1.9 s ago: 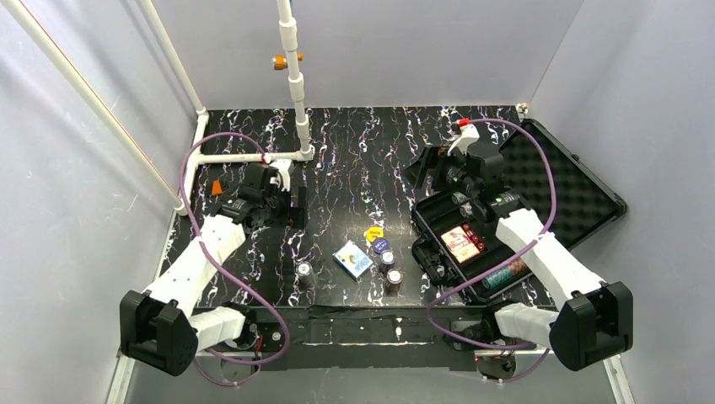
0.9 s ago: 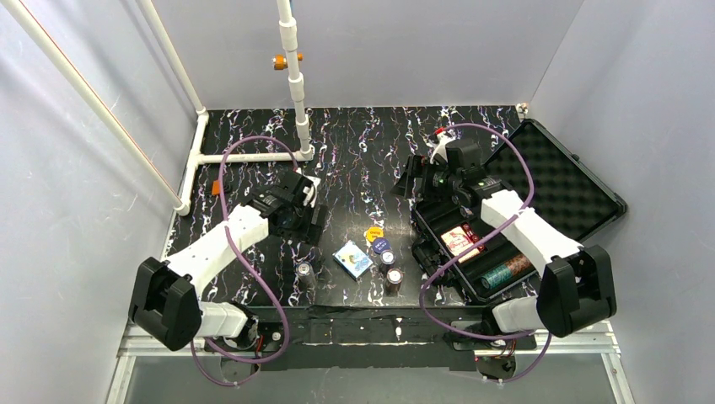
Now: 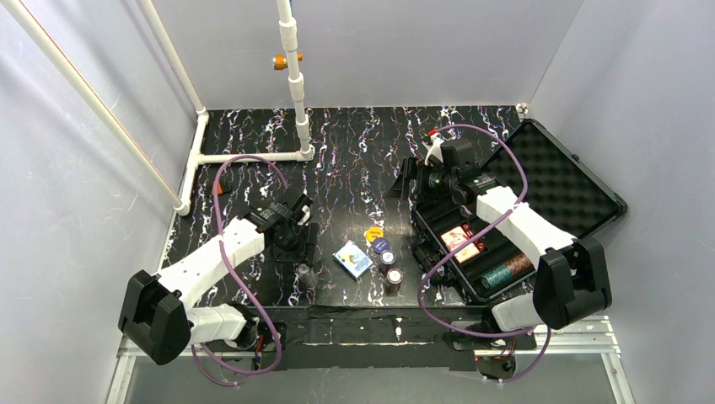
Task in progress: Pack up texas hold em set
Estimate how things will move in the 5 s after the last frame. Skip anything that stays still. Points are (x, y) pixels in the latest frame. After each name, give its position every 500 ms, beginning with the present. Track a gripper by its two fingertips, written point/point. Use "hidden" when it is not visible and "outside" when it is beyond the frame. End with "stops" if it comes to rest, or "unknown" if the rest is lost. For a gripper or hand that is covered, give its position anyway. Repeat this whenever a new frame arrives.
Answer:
grey-brown poker chip stack: (305, 275) (305, 275) (308, 269) (311, 263) (316, 254) (329, 246) (348, 239) (364, 232) (379, 218) (378, 221) (377, 226)
left gripper: (309, 264)/(287, 260) (314, 271)/(294, 268) (316, 267)/(298, 263) (318, 263)/(302, 258) (323, 254)/(308, 250) (335, 244)/(322, 240) (353, 236)/(344, 240) (365, 228)/(359, 236) (378, 214)/(373, 224) (377, 217)/(372, 227) (375, 221)/(370, 232)
right gripper: (391, 187)/(388, 198) (391, 189)/(388, 199) (392, 187)/(391, 197) (393, 185)/(394, 195) (390, 180)/(398, 192) (386, 191)/(402, 206) (407, 178)/(391, 199) (406, 189)/(393, 214) (401, 202)/(391, 228) (387, 213)/(380, 237) (382, 218)/(374, 241)

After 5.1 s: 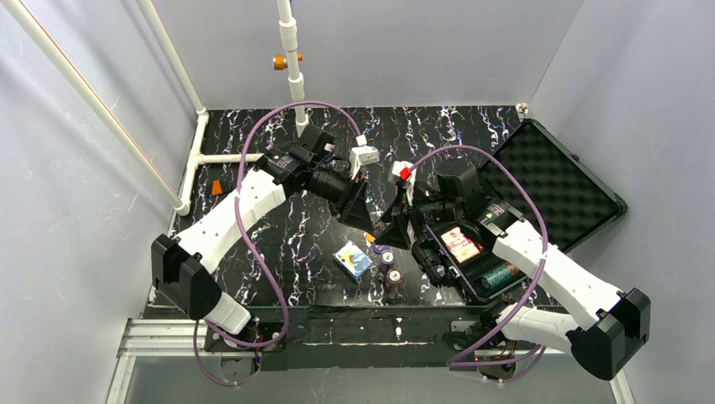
grey-brown poker chip stack: (377, 227) (377, 230) (377, 233) (384, 227) (392, 219) hidden hidden (437, 211) stops
left gripper: (374, 222)/(370, 232) (373, 225)/(370, 235) (370, 224)/(367, 237) (351, 209)/(344, 230) (332, 197)/(319, 221) (323, 184)/(313, 212) (313, 171)/(307, 204) stops
right gripper: (381, 219)/(373, 241) (380, 224)/(372, 242) (380, 228)/(372, 245) (388, 221)/(379, 240) (402, 212)/(393, 230) (414, 205)/(409, 222) (426, 199)/(425, 215) (431, 203)/(435, 218) (433, 204)/(439, 218) stops

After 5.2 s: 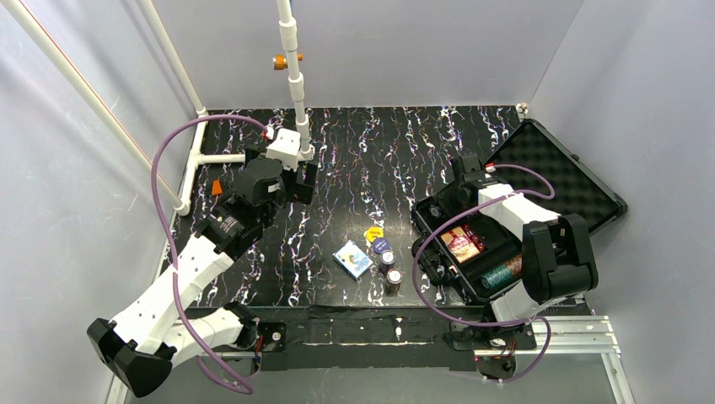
left gripper: (316, 170)/(309, 204) (316, 170)/(309, 204) (317, 170)/(310, 204) (319, 170)/(311, 204) (320, 170)/(312, 204) (322, 170)/(313, 205) (325, 170)/(315, 205) (337, 177)/(323, 213) (356, 196)/(336, 230) (383, 231)/(354, 261) (384, 259)/(353, 279)
right gripper: (436, 201)/(441, 215) (437, 199)/(444, 215) (440, 195)/(450, 212) (441, 195)/(450, 211) (433, 203)/(440, 216) (431, 205)/(439, 217) (430, 199)/(442, 208) (427, 197)/(442, 205) (427, 199)/(446, 206) (435, 202)/(455, 209) (436, 201)/(457, 209)

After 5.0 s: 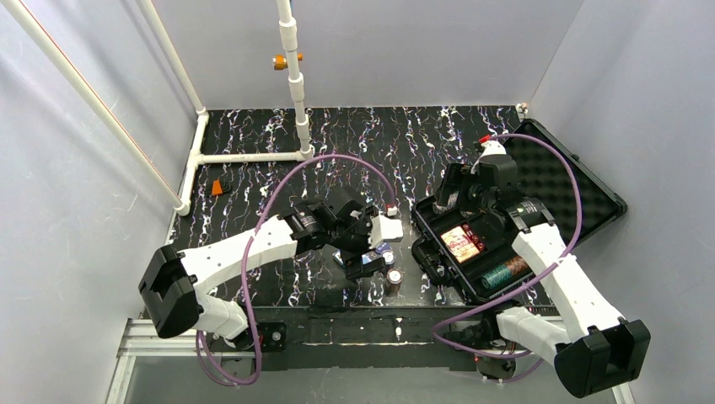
left gripper: (384, 259)/(352, 279) (387, 255)/(367, 275) (393, 253)/(388, 268) (396, 251)/(395, 265) (397, 250)/(395, 263) (397, 250)/(395, 263) (397, 250)/(394, 262) (397, 248)/(394, 261) (390, 237)/(387, 249) (368, 211)/(369, 223) (352, 193)/(358, 206)
right gripper: (436, 201)/(457, 209) (437, 202)/(458, 209) (440, 201)/(461, 209) (440, 201)/(462, 209) (441, 202)/(463, 210) (441, 202)/(463, 210) (441, 203)/(463, 211) (441, 203)/(463, 211) (439, 202)/(460, 210) (429, 194)/(450, 204) (416, 176)/(436, 193)

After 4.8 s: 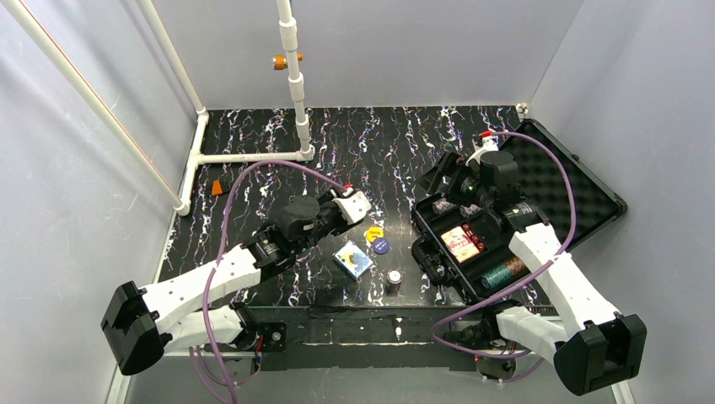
purple poker chip stack: hidden (352, 187) (362, 195) (371, 203) (369, 205) (366, 205) (361, 198) stops
left gripper: (354, 198)/(360, 211) (350, 188)/(355, 200) (359, 189)/(360, 203) (368, 195)/(367, 212) (365, 198)/(366, 214) (360, 200)/(366, 214) (354, 195)/(362, 208) stops
right gripper: (418, 182)/(440, 196) (412, 168)/(430, 188) (397, 174)/(418, 194) (385, 182)/(409, 201) (389, 173)/(405, 194) (374, 180)/(383, 206) (366, 186)/(371, 212) (362, 187)/(367, 210) (357, 188)/(365, 208) stops

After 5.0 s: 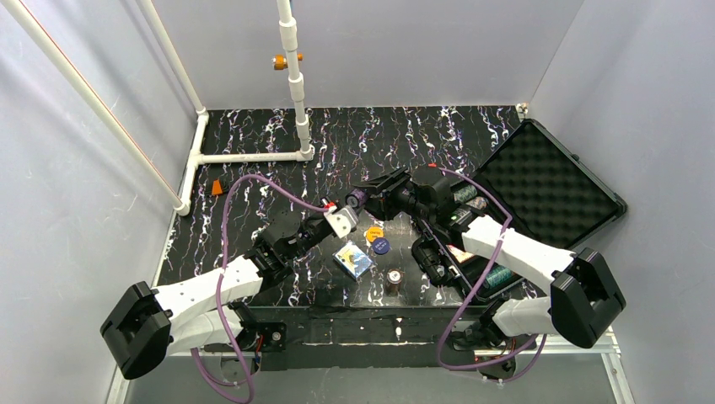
purple poker chip stack: (360, 198) (362, 194) (369, 195) (401, 196) (436, 200) (456, 205) (458, 207) (455, 213) stops
left gripper: (349, 195)/(361, 210) (323, 192)/(370, 217) (318, 191)/(370, 220) (307, 188)/(362, 216) (295, 182)/(352, 215) (288, 179)/(346, 209) stops
right gripper: (355, 187)/(364, 206) (357, 185)/(366, 204) (365, 184)/(375, 204) (396, 188)/(406, 205) (431, 193)/(441, 207) (452, 197)/(462, 210) (453, 199)/(463, 212) (451, 205)/(461, 217) stops

